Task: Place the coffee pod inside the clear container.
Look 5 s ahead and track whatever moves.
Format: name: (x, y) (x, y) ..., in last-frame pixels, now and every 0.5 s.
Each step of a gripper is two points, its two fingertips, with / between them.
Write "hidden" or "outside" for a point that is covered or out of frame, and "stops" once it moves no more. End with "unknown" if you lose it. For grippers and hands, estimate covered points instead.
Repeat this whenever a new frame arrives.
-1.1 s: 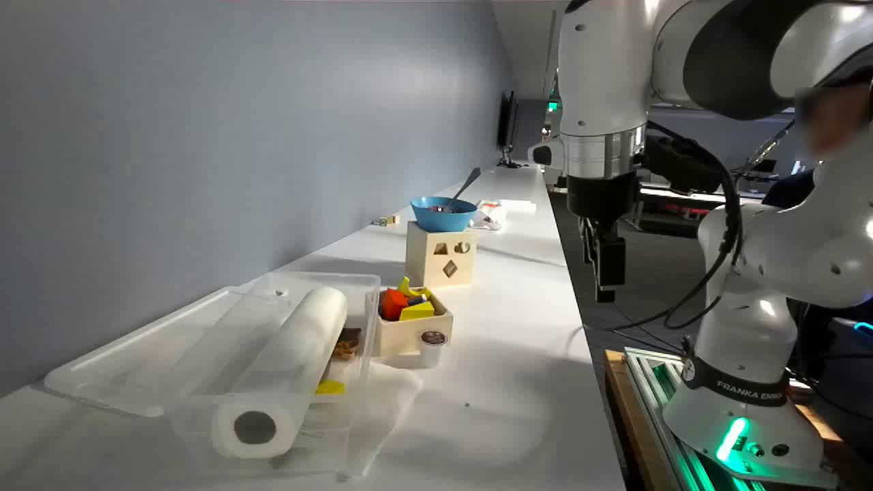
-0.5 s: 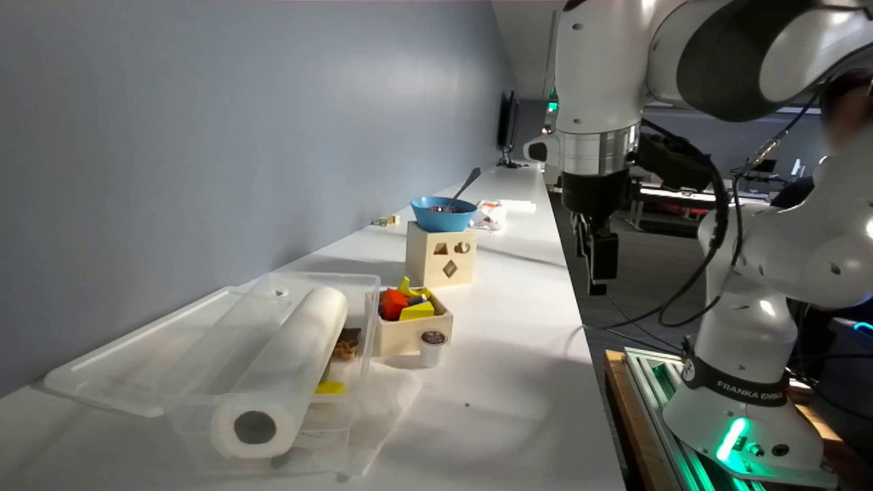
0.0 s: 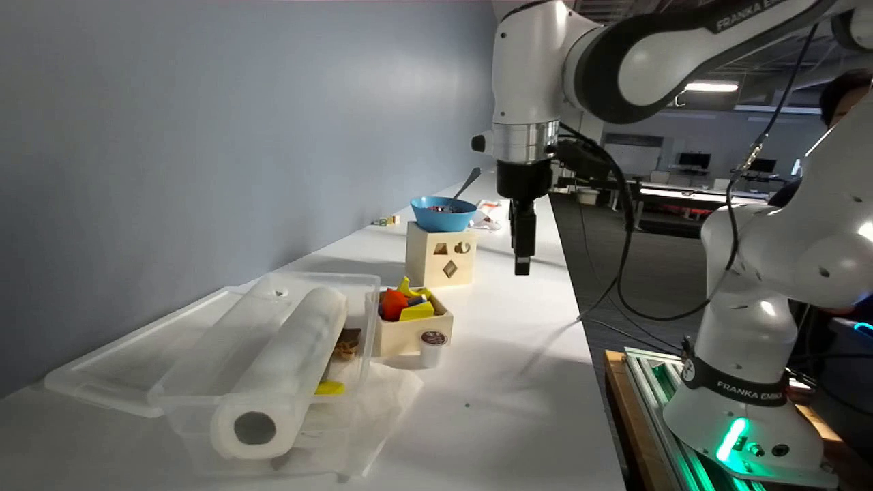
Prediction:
white coffee pod: (432, 349) (432, 349) (432, 349) (432, 349) (432, 349) (432, 349) (428, 355) (431, 352) (409, 316) (385, 277) (365, 252)
gripper: (518, 247)/(521, 272) (498, 256)/(491, 281) (470, 290)/(447, 305) (454, 322)/(421, 331) (456, 329)/(422, 338) (444, 339)/(408, 349) (437, 360)/(410, 371) (435, 363)/(420, 371) (429, 299)/(417, 309) (377, 249)/(363, 253) (383, 258)/(372, 266)

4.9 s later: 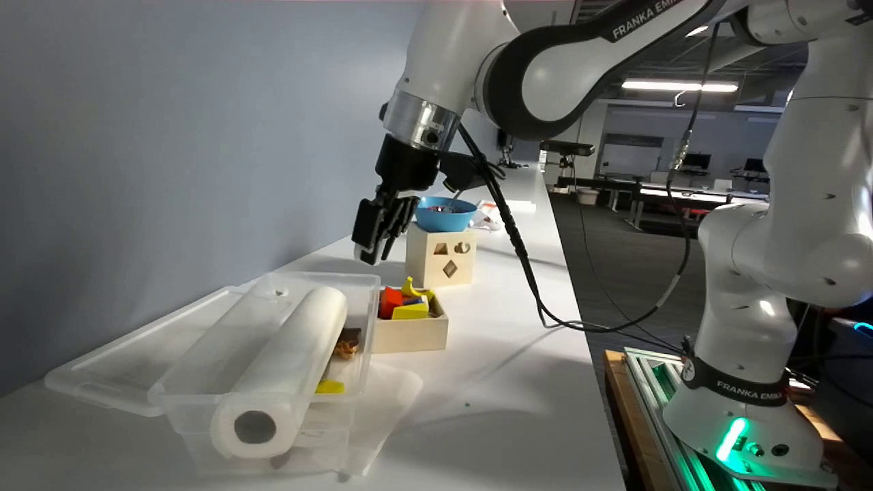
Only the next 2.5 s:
white coffee pod: (367, 248) (359, 262) (348, 284) (345, 304) (347, 320) (349, 336)
gripper: (379, 257)/(366, 264) (377, 260)/(366, 271) (352, 293)/(344, 304) (364, 303)/(356, 316) (364, 271)/(346, 291) (381, 221)/(362, 244)

